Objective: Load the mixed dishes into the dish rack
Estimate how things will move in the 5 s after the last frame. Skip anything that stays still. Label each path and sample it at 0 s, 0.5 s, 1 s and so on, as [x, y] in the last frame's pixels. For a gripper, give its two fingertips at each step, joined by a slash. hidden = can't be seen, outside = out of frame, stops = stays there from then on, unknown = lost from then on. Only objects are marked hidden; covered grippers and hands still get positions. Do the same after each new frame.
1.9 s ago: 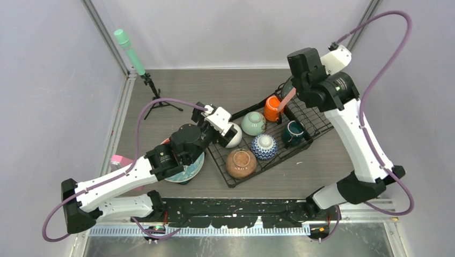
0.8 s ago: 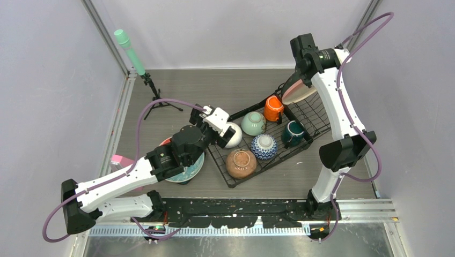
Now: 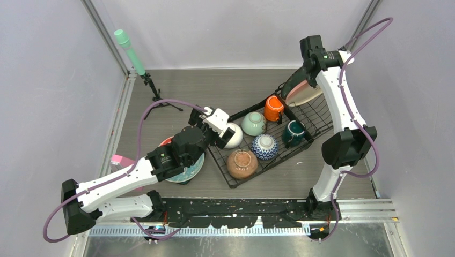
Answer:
left gripper: [198, 107]/[232, 133] [198, 107]/[232, 132] [197, 107]/[232, 132] [195, 108]/[231, 132] [178, 112]/[214, 126] [160, 122]/[193, 128] [155, 139]/[177, 143] [163, 150]/[174, 146] [164, 152]/[172, 148] stops
right gripper: [309, 81]/[314, 87] [308, 80]/[313, 86] [308, 80]/[313, 86] [307, 78]/[315, 87] [303, 75]/[315, 90] [277, 90]/[288, 105] [223, 129]/[227, 142] [204, 143]/[202, 162] [198, 145]/[199, 161] [196, 147]/[198, 161] [196, 149]/[198, 161]

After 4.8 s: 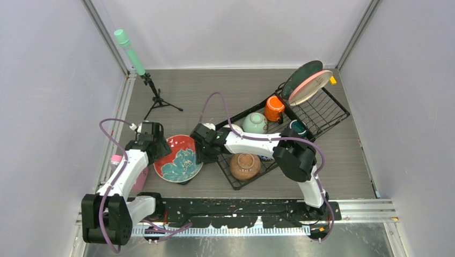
red and teal floral plate: [179, 158] [177, 159] [177, 159] [180, 158] [181, 156] [182, 155] [180, 152] [179, 149] [185, 149] [193, 150] [204, 151]
left gripper: [162, 154]/[170, 150] [163, 152]/[172, 147] [163, 153]/[172, 149] [162, 155]/[168, 151] [162, 156]/[166, 152] [162, 156]/[166, 153] [160, 157]/[164, 154] [159, 158]/[164, 155] [163, 150]/[169, 146] [169, 140]/[176, 135] [183, 137]/[188, 133]
right gripper: [196, 148]/[198, 161] [196, 150]/[198, 161] [198, 151]/[199, 160] [200, 151]/[201, 159] [200, 151]/[200, 158] [200, 150]/[198, 156] [198, 147]/[196, 152] [196, 144]/[193, 147] [201, 141]/[198, 145] [209, 139]/[206, 143] [219, 137]/[217, 140]

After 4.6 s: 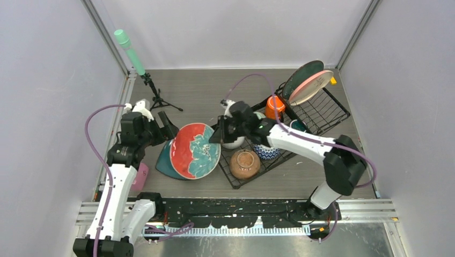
red and teal floral plate: [196, 150] [207, 151] [217, 152] [220, 153] [221, 154] [221, 154] [219, 151] [213, 144] [211, 138] [215, 132] [221, 120]
left gripper: [170, 138]/[178, 132] [187, 137]/[191, 134] [199, 140]/[201, 137] [202, 144]/[204, 142] [204, 146]/[206, 145] [204, 148]/[207, 147] [202, 147]/[204, 146] [196, 144]/[199, 141] [193, 142]/[196, 138] [200, 139]/[200, 134] [209, 129]/[206, 123]
right gripper: [210, 138]/[208, 142] [222, 137]/[220, 140] [231, 136]/[229, 138] [233, 136]/[231, 139] [234, 136]/[232, 139] [234, 136]/[231, 139] [232, 131]/[232, 135] [230, 118]/[235, 125] [229, 107]/[238, 117] [227, 102]/[238, 117] [224, 105]/[235, 118]

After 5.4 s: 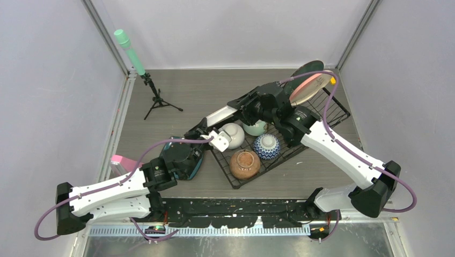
red and teal floral plate: [221, 116] [222, 116] [221, 116] [228, 116] [247, 114] [262, 122] [259, 129] [257, 130] [257, 130] [257, 129] [256, 126]
left gripper: [209, 126]/[205, 119] [210, 126]/[207, 119] [209, 126]/[206, 120] [203, 124]/[208, 126] [188, 118]/[211, 139] [167, 115]/[202, 131] [181, 104]/[212, 115] [214, 116]/[231, 123] [231, 127]/[240, 128] [238, 131]/[245, 130] [235, 126]/[239, 124]
right gripper: [227, 104]/[234, 114] [226, 104]/[234, 116] [226, 105]/[233, 116] [234, 102]/[239, 113] [252, 96]/[255, 108] [295, 83]/[300, 99] [290, 102]/[290, 117] [281, 117]/[277, 126] [277, 123]/[274, 127] [274, 125]/[271, 128] [273, 122]/[271, 125]

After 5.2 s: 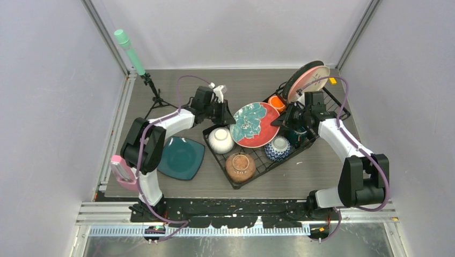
red and teal floral plate: [255, 125] [255, 119] [252, 114] [250, 109] [248, 107] [246, 107] [246, 110] [245, 117] [245, 120] [253, 114] [256, 112]
left gripper: [233, 124]/[236, 122] [238, 117]/[241, 115] [237, 115]/[239, 113] [233, 113]/[236, 111] [230, 109]/[233, 107] [229, 108]/[232, 106] [230, 112]/[233, 110] [230, 118]/[233, 115] [231, 122]/[233, 118] [242, 121]/[239, 115] [247, 120]/[242, 113]
right gripper: [273, 121]/[271, 124] [273, 116]/[271, 119] [271, 113]/[270, 115] [268, 109]/[269, 111] [266, 106]/[268, 109] [265, 106]/[267, 109] [266, 107]/[271, 113] [271, 106]/[280, 117] [270, 102]/[280, 116] [261, 102]/[272, 115] [256, 102]/[266, 115]

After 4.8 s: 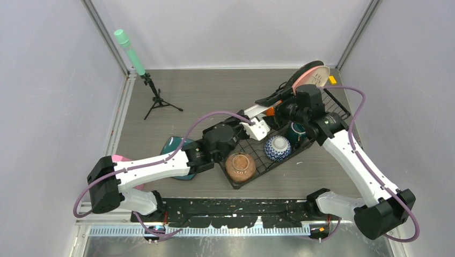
red and teal floral plate: [257, 111] [253, 115] [257, 117] [268, 114] [270, 114] [267, 114] [265, 112] [268, 114] [278, 112] [295, 107] [314, 98]
left gripper: [247, 120]/[242, 113] [247, 121]/[242, 114] [250, 123]/[246, 117] [257, 122]/[254, 116] [259, 121]/[255, 116] [258, 120]/[255, 113] [258, 119]/[255, 111] [260, 122]/[253, 110] [253, 121]/[250, 114] [220, 105]/[252, 131] [197, 102]/[227, 120]
right gripper: [256, 102]/[267, 115] [256, 104]/[265, 115] [259, 107]/[267, 117] [270, 104]/[277, 115] [271, 102]/[279, 115] [268, 103]/[276, 115] [269, 103]/[275, 114] [273, 106]/[279, 115] [282, 104]/[287, 112] [298, 97]/[303, 105] [315, 89]/[320, 96]

